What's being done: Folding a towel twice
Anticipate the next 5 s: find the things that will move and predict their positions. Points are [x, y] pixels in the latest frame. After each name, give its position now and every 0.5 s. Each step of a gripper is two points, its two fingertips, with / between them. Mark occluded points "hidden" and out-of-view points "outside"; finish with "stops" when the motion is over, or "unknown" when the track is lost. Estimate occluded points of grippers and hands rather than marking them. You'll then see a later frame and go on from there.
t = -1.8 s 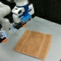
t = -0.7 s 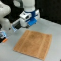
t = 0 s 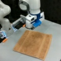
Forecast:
gripper: [33, 29]/[39, 26] [38, 29]/[43, 26] [41, 30]/[47, 27] [45, 31]/[51, 28] [46, 32]/[53, 30] [49, 35]/[56, 33] [49, 36]/[55, 33] [47, 36]/[53, 34] [47, 37]/[53, 35] [47, 37]/[53, 35] [49, 37]/[51, 36]

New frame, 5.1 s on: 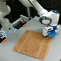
brown towel: [34, 44] [34, 44] [34, 44] [32, 44] [30, 44] [28, 43] [28, 42] [27, 41] [26, 40] [26, 40] [26, 40]
gripper: [49, 36]/[51, 36] [50, 35]/[50, 35] [49, 34]/[49, 34] [44, 33]/[44, 33] [39, 32]/[39, 32] [34, 30]/[34, 30] [32, 29]/[32, 29] [30, 28]/[30, 28] [28, 27]/[28, 27] [25, 28]/[25, 28] [24, 28]/[25, 28]

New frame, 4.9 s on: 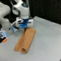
gripper: [24, 28]/[25, 28] [24, 28]/[27, 28] [21, 28]/[28, 27] [20, 25]/[26, 23] [22, 25]/[28, 23] [27, 25]/[33, 23] [29, 26]/[35, 25] [30, 28]/[36, 26] [34, 29]/[39, 28] [35, 30]/[40, 29] [33, 31]/[39, 30]

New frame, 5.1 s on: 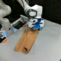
brown towel: [27, 40] [27, 40] [27, 40] [27, 40] [27, 41] [26, 42] [26, 43] [26, 43] [25, 44] [25, 45] [25, 45]
gripper: [33, 31]/[39, 30] [33, 32]/[39, 31] [35, 32]/[37, 32] [36, 32]/[36, 32] [36, 32]/[37, 32] [36, 33]/[36, 33] [33, 31]/[34, 31] [31, 31]/[32, 30] [30, 30]/[30, 30] [28, 32]/[28, 32] [27, 34]/[27, 33]

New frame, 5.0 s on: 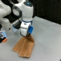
brown towel: [25, 45] [24, 46] [24, 47] [24, 48] [24, 48] [24, 49] stops
gripper: [27, 34]/[27, 33] [25, 35]/[25, 35] [24, 38]/[24, 38] [24, 42]/[24, 42] [24, 46]/[24, 45] [25, 47]/[24, 47] [25, 49]/[25, 49] [25, 52]/[25, 52] [25, 53]/[25, 52] [26, 55]/[26, 54] [26, 55]/[26, 55]

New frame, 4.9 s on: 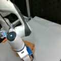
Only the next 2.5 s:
gripper: [26, 55]/[26, 55] [26, 58]/[24, 53] [24, 57]/[21, 49] [21, 54]/[19, 46] [18, 47]/[17, 39] [17, 41]/[20, 34]

